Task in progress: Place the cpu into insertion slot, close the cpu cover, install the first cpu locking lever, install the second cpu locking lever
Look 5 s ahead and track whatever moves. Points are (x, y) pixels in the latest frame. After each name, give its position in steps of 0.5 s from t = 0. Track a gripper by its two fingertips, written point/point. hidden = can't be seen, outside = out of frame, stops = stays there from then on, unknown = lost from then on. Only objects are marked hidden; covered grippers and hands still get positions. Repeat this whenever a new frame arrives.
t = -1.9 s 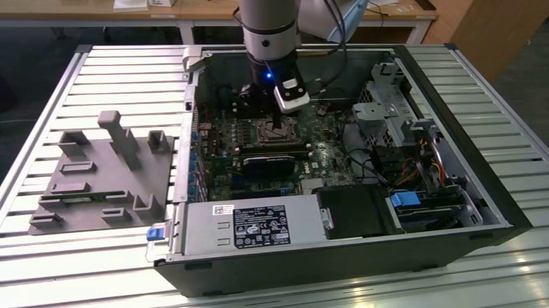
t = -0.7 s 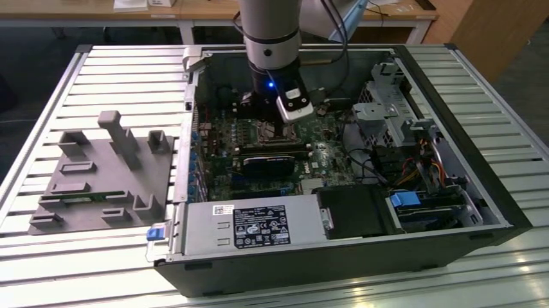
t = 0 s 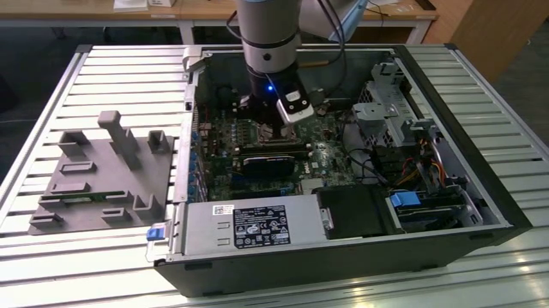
gripper: (278, 138)/(277, 138) (276, 139)/(275, 139) (273, 141)/(273, 141) (272, 143)/(272, 143) (271, 143)/(271, 143) (270, 143)/(269, 143) (268, 142)/(268, 142) (266, 143)/(266, 143) (265, 144)/(265, 144) (263, 144)/(263, 144) (260, 144)/(260, 144)

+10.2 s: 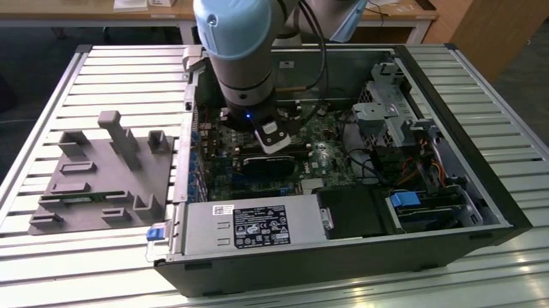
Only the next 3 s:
metal cpu locking lever: (258, 136) (263, 136) (269, 137) (273, 139) stops
gripper: (259, 140)/(259, 140) (264, 140)/(264, 140) (270, 140)/(270, 140) (275, 140)/(275, 140) (277, 139)/(276, 139) (278, 138)/(277, 138) (278, 135)/(278, 135)

